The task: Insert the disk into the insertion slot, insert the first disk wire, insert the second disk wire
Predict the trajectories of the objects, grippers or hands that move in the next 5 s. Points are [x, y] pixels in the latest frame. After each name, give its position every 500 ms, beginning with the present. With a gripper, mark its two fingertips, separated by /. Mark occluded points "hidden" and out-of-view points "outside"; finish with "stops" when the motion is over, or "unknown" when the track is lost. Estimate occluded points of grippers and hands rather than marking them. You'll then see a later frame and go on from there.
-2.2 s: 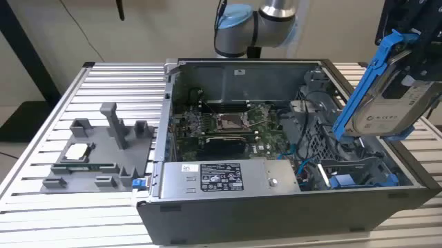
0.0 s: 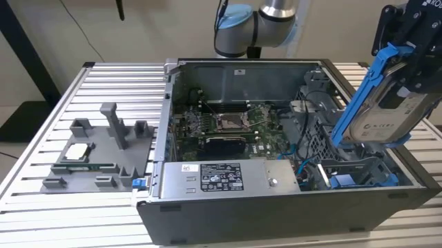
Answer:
hard disk in blue caddy: [394, 99] [392, 105] [389, 111] [387, 117] [384, 123] [381, 128] [379, 132] [377, 136] [376, 139] [374, 142] [371, 146]
gripper: [376, 95]/[386, 106] [374, 99]/[384, 110] [372, 105]/[382, 117] [371, 111]/[380, 123] [368, 116]/[377, 128] [366, 121]/[375, 132] [364, 124]/[374, 136] [363, 127]/[372, 139] [362, 130]/[371, 141] [361, 133]/[369, 145] [358, 137]/[366, 148]

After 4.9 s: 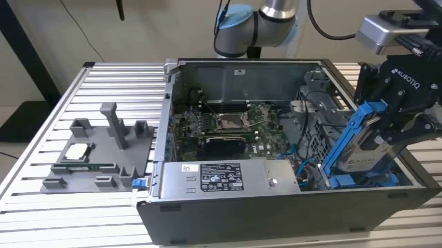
hard disk in blue caddy: [372, 145] [369, 148] [367, 151] [364, 154] [357, 166] [349, 180] stops
gripper: [358, 136]/[367, 147] [355, 139]/[363, 150] [352, 141]/[360, 152] [350, 143]/[357, 154] [349, 141]/[359, 155] [352, 132]/[365, 150] [353, 128]/[366, 146] [352, 125]/[365, 143] stops

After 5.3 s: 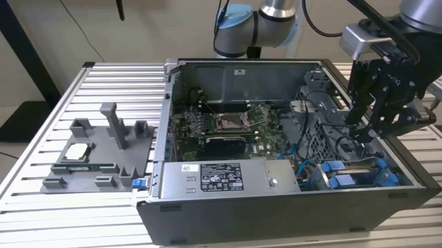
gripper: [352, 123]/[363, 140] [352, 125]/[361, 138] [354, 127]/[359, 135] [354, 128]/[358, 134] [354, 130]/[357, 134] [355, 132]/[358, 136] [357, 134]/[360, 138] [360, 138]/[363, 142] [363, 142]/[366, 146] [365, 144]/[368, 149] [366, 147]/[369, 151]

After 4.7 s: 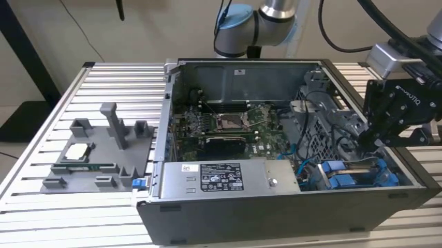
gripper: [365, 145]/[368, 150] [367, 148]/[370, 152] [367, 150]/[370, 154] [367, 152]/[370, 156] [367, 153]/[370, 158] [366, 155]/[369, 159] [366, 156]/[369, 160] [366, 156]/[369, 161] [365, 157]/[368, 161] stops

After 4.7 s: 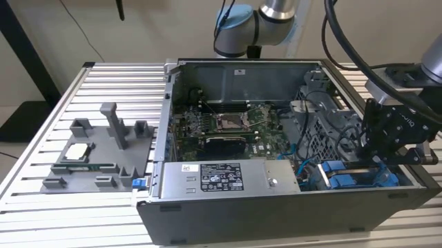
black disk wire: [350, 129] [350, 128] [351, 128] [355, 133] [359, 136] stops
gripper: [364, 159]/[367, 163] [364, 155]/[369, 163] [366, 152]/[372, 160] [370, 148]/[375, 156] [372, 145]/[378, 153] [375, 144]/[380, 152] [377, 141]/[383, 149] [379, 138]/[385, 146] [379, 135]/[385, 142] [379, 131]/[385, 139] [382, 129]/[387, 137]

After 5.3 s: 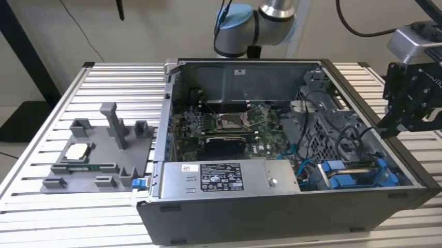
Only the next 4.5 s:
black disk wire: [361, 134] [361, 134] [361, 134] [361, 133] [360, 132] [359, 131] [358, 130] [357, 129] [356, 128] [350, 127]
gripper: [384, 127]/[390, 134] [384, 128]/[389, 136] [385, 128]/[391, 136] [386, 129]/[392, 137] [386, 131]/[391, 138] [387, 133]/[389, 136] [387, 133]/[389, 136] [386, 132]/[388, 134] [381, 130]/[383, 133] [374, 130]/[376, 133]

